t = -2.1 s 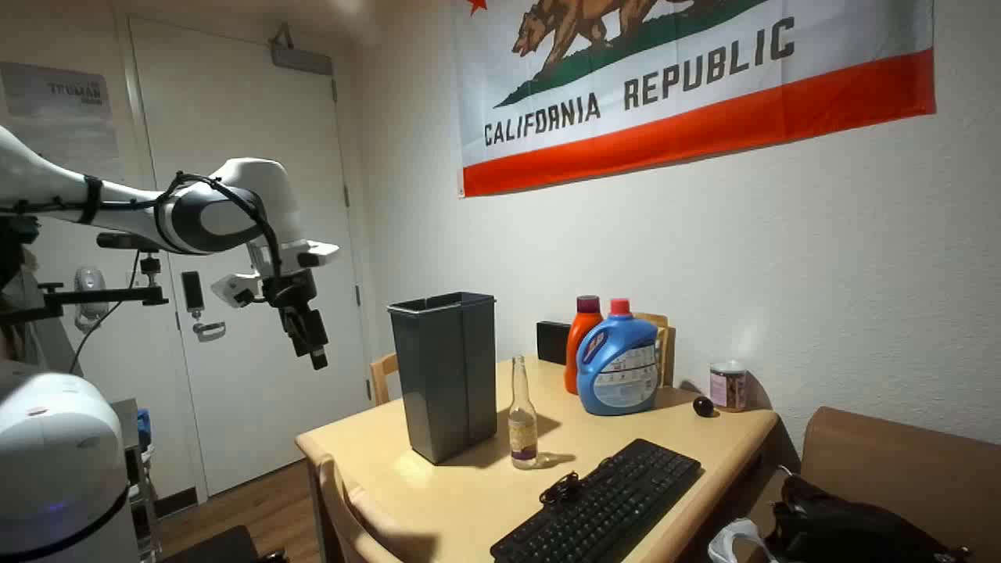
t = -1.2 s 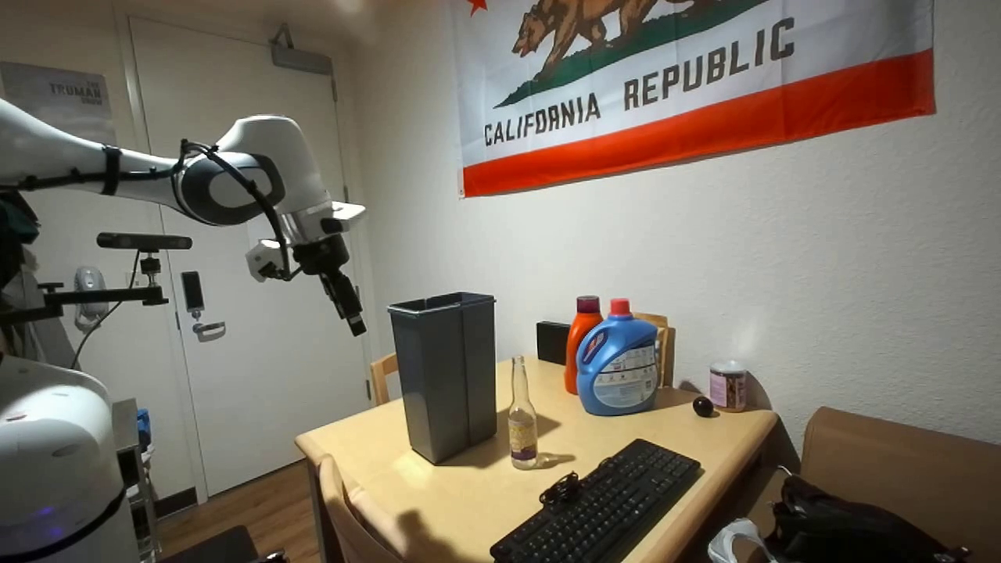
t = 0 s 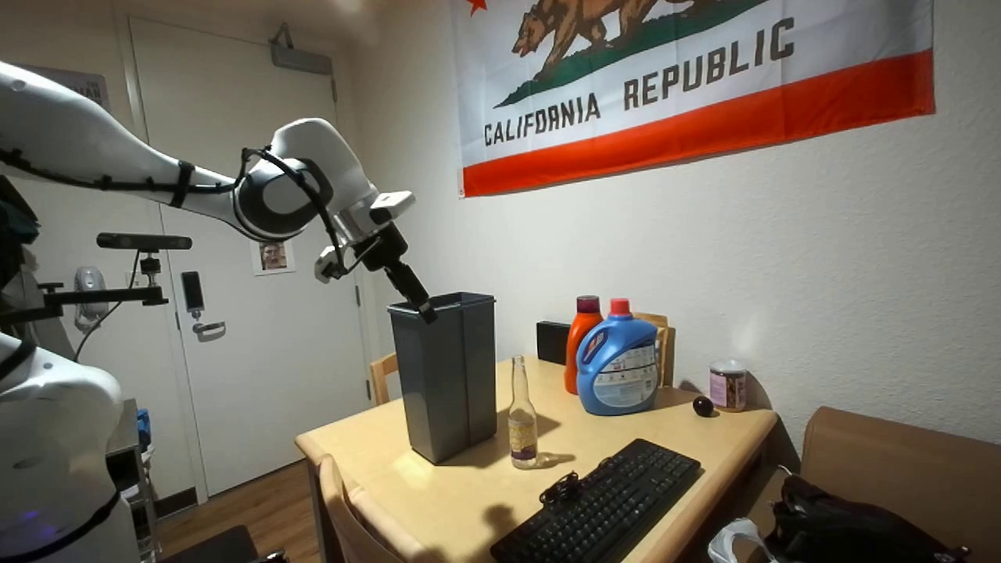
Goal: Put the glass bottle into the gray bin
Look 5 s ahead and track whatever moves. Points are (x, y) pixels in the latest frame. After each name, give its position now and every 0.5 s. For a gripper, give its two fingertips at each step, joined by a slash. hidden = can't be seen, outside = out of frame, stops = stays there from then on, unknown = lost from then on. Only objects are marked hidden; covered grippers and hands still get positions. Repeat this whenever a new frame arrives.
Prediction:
gripper: (434, 319)/(421, 308) (475, 321)/(464, 314) (498, 340)/(487, 335) (498, 343)/(487, 337) (505, 354)/(491, 350) (526, 364)/(506, 365) (522, 366)/(498, 372) (522, 370)/(498, 376) (529, 375)/(502, 378) stops

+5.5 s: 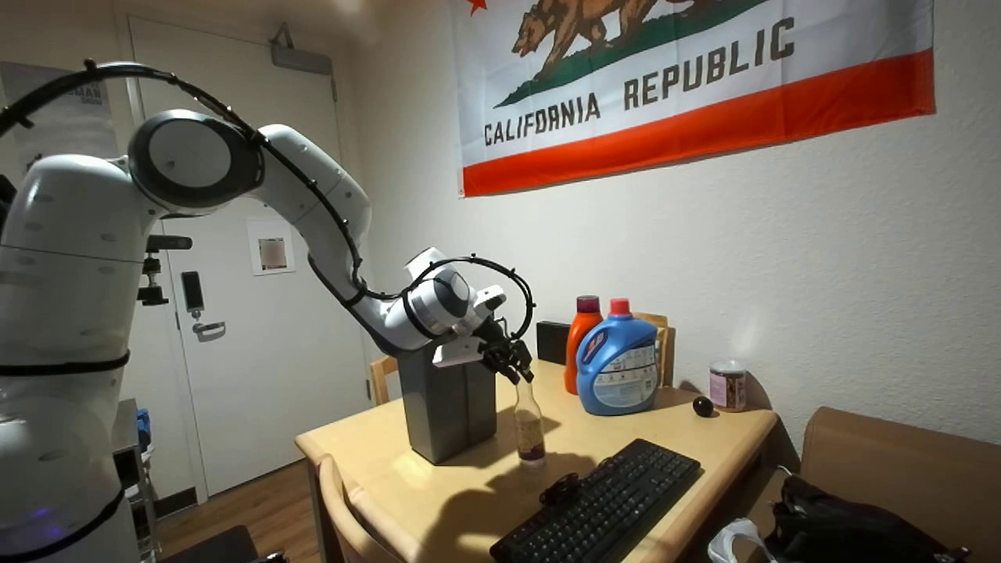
clear glass bottle: (527, 418) (519, 399) (512, 380) (500, 357) (478, 326) (457, 295) (434, 272) (408, 256) (393, 250) stops
gripper: (530, 378)/(516, 380) (531, 377)/(519, 378) (520, 354)/(508, 354) (502, 313)/(490, 313) (492, 264)/(480, 265) (465, 240)/(453, 243) (425, 208)/(413, 214) (398, 186)/(385, 192) (390, 201)/(376, 206) (398, 202)/(384, 206) (400, 203)/(387, 207)

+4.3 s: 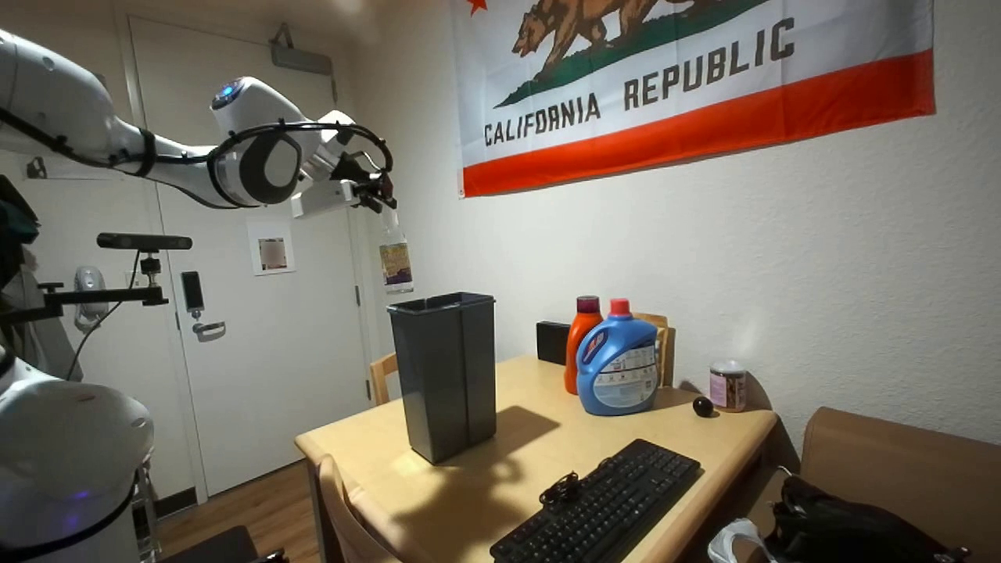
clear glass bottle: (394, 253) (400, 253) (400, 253) (409, 258) (425, 270) (446, 286) (463, 298) (477, 308) (471, 308) stops
gripper: (394, 204)/(380, 208) (401, 203)/(387, 206) (401, 205)/(387, 209) (411, 210)/(398, 213) (426, 223)/(413, 226) (449, 246)/(437, 249) (467, 262)/(455, 266) (481, 266)/(469, 270) (472, 266)/(460, 271) (458, 271)/(446, 275) (464, 271)/(452, 275)

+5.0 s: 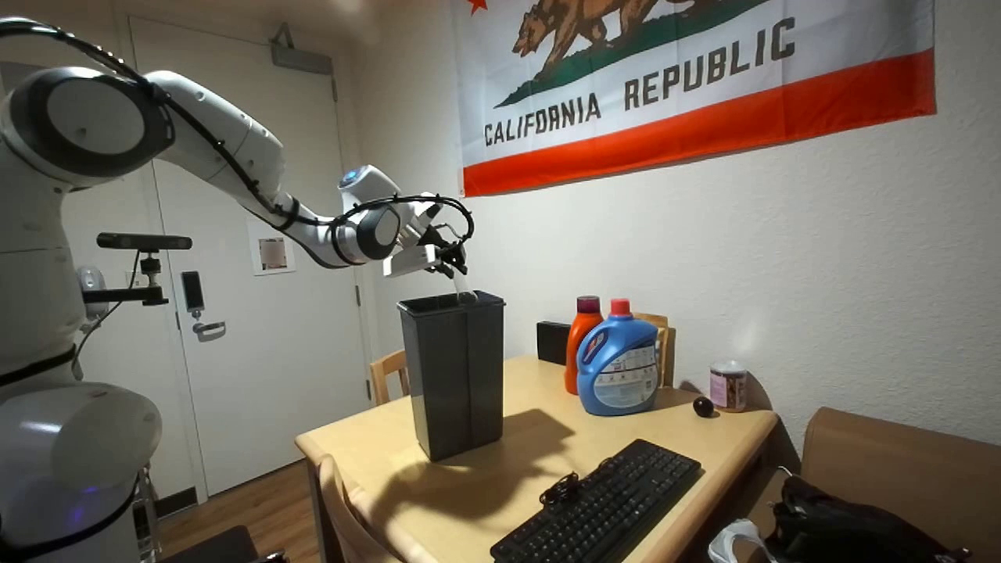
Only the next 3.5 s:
gripper: (464, 271)/(452, 275) (465, 271)/(453, 275) (456, 272)/(444, 276) (445, 275)/(432, 278) (438, 272)/(427, 276) (434, 243)/(409, 252) (427, 225)/(397, 238) (428, 230)/(398, 243)

